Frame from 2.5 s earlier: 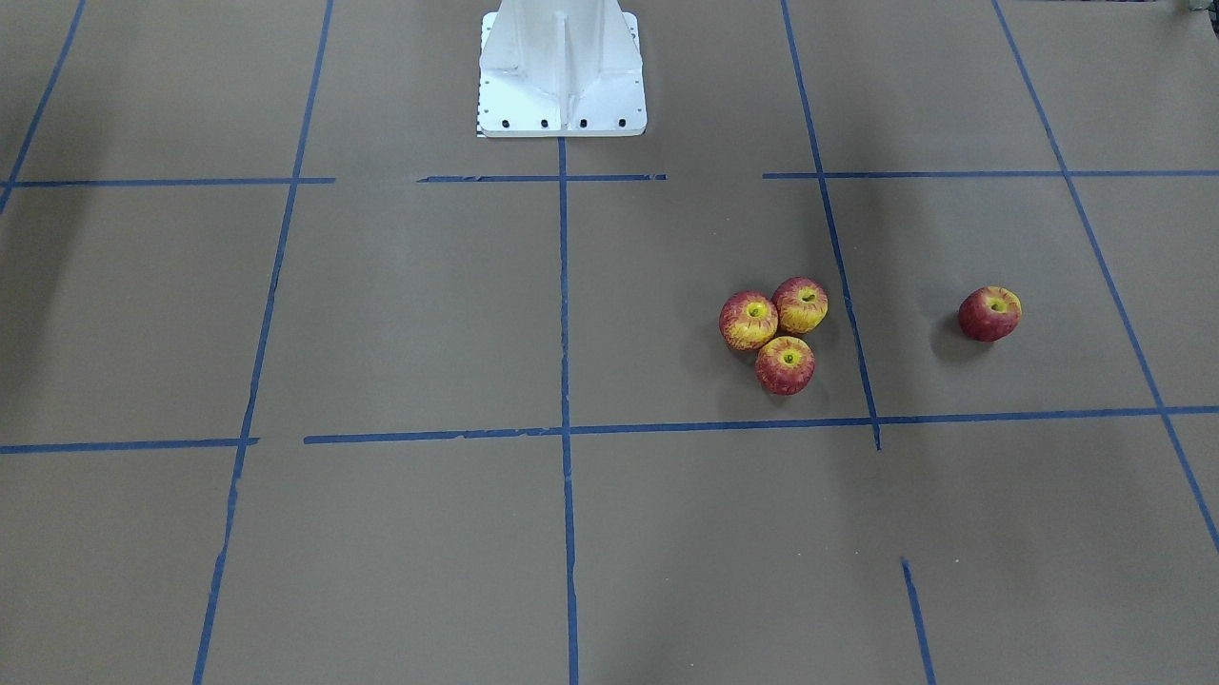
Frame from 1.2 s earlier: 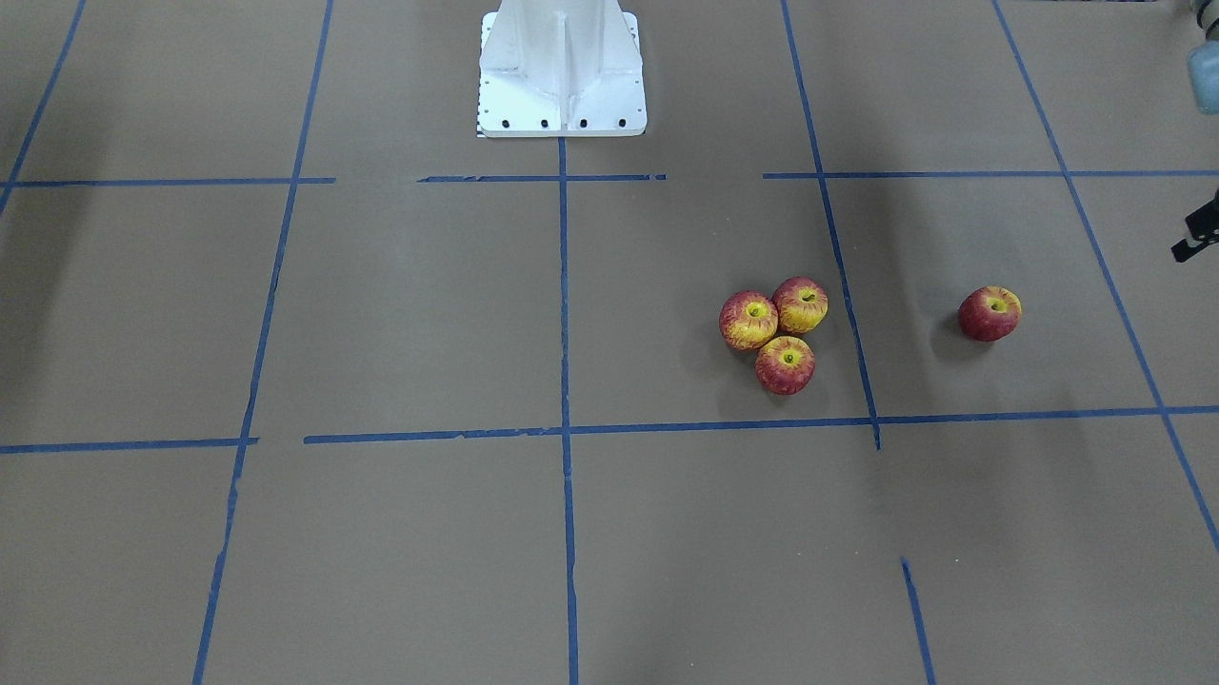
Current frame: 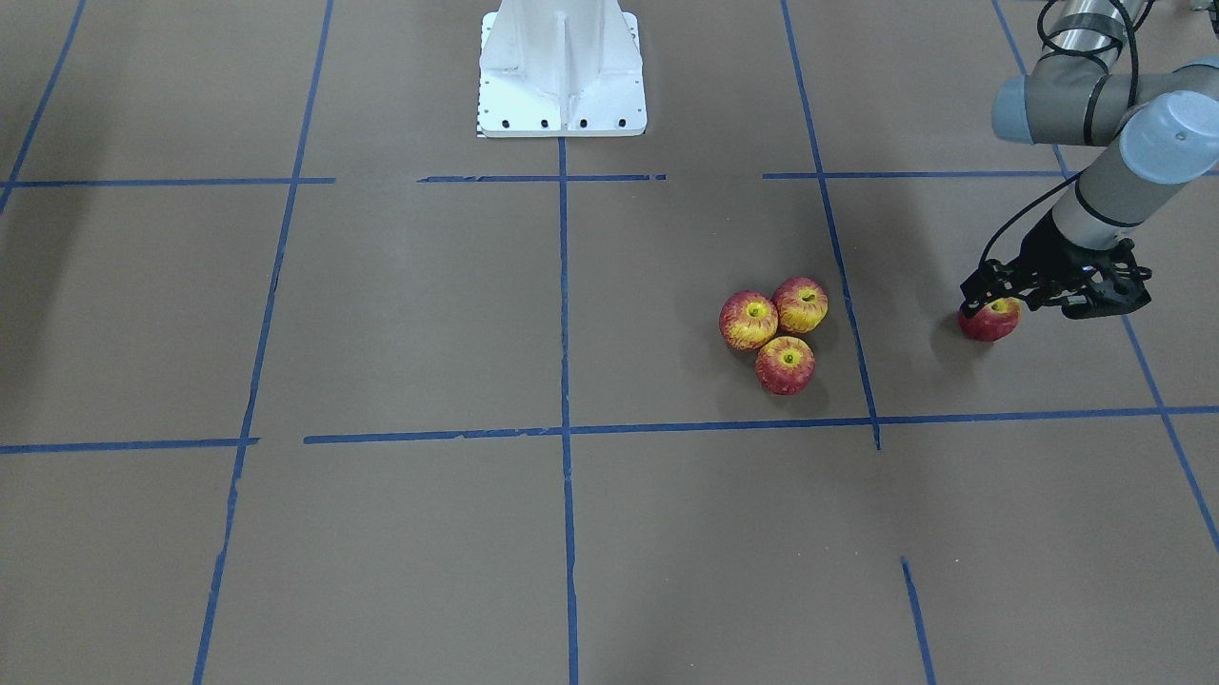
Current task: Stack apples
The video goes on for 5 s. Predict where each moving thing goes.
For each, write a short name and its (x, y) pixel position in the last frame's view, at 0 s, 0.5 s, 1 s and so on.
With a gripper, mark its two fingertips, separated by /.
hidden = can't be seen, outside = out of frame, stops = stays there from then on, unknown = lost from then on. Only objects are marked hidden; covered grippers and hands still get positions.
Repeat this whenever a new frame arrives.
dark red apple: (988, 314) (988, 314) (986, 315) (967, 315) (897, 314) (827, 312) (806, 309) (800, 308) (796, 308) stops
robot's left gripper: (1025, 306)/(967, 312) (1020, 308)/(961, 315) (1014, 309)/(957, 316) (990, 311)/(945, 315) (916, 315)/(869, 317) (837, 312)/(791, 312) (819, 306)/(774, 307) (814, 305)/(769, 306) (812, 305)/(766, 305) (820, 300)/(760, 301) (894, 293)/(827, 292)

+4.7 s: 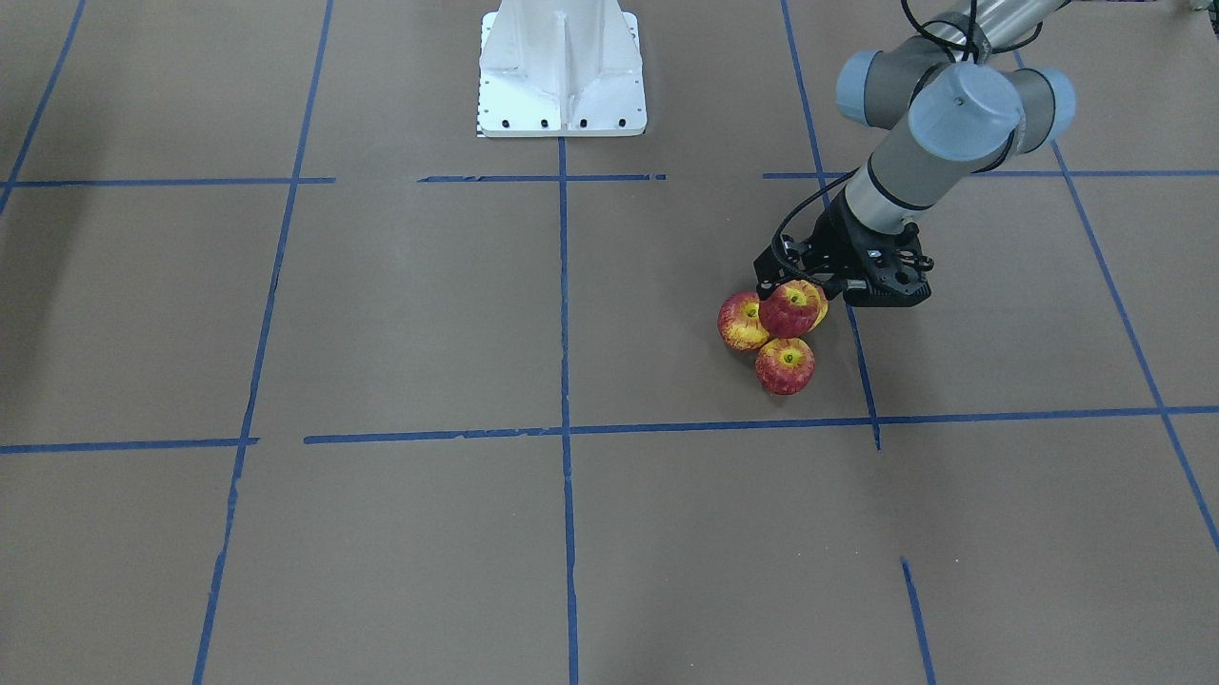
robot's left gripper: (825, 296)/(764, 296) (966, 290)/(893, 288) (1200, 269)/(1116, 259) outside outside stops

